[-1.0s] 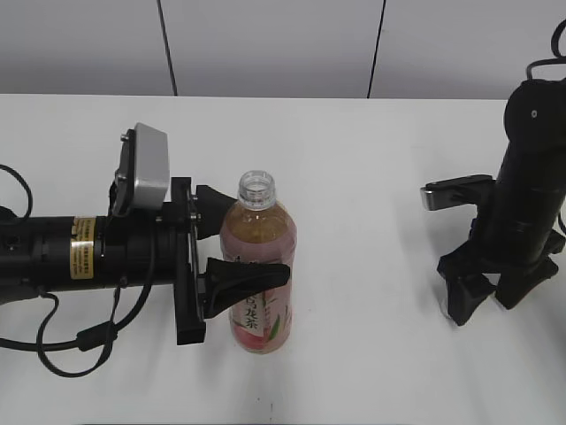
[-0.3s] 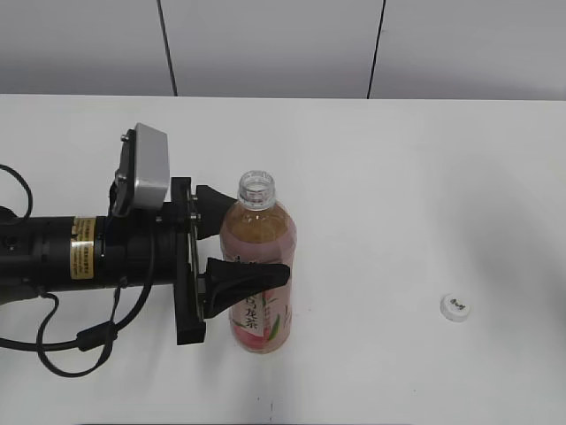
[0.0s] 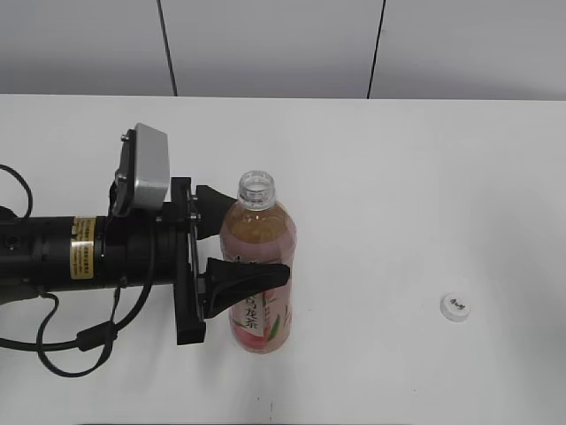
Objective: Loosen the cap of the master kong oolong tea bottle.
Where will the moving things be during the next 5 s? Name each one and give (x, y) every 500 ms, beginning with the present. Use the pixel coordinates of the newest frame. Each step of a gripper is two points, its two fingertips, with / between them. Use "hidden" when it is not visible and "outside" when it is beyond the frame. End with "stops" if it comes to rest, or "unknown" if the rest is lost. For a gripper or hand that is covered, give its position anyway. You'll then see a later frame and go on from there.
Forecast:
robot's left gripper: (275, 232)/(283, 271) (275, 232)/(283, 271) (275, 232)/(283, 272) (275, 232)/(284, 274) (277, 229)/(286, 282) (274, 207)/(287, 257) (268, 169)/(285, 218) (255, 115)/(277, 159) (242, 76)/(261, 118) (204, 78)/(231, 112) (125, 16)/(158, 15)

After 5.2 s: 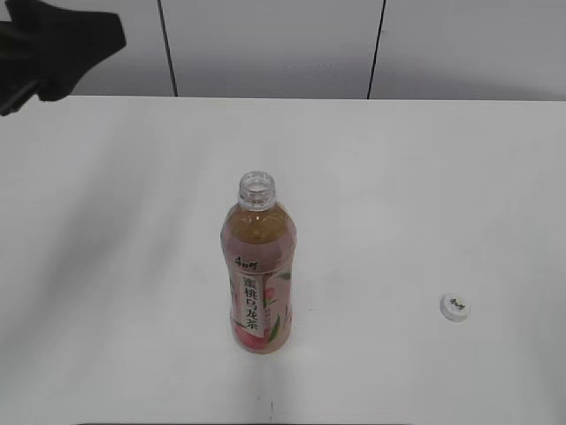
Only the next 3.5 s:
robot's left gripper: (78, 45)/(116, 44) (46, 156)/(82, 180) outside stops

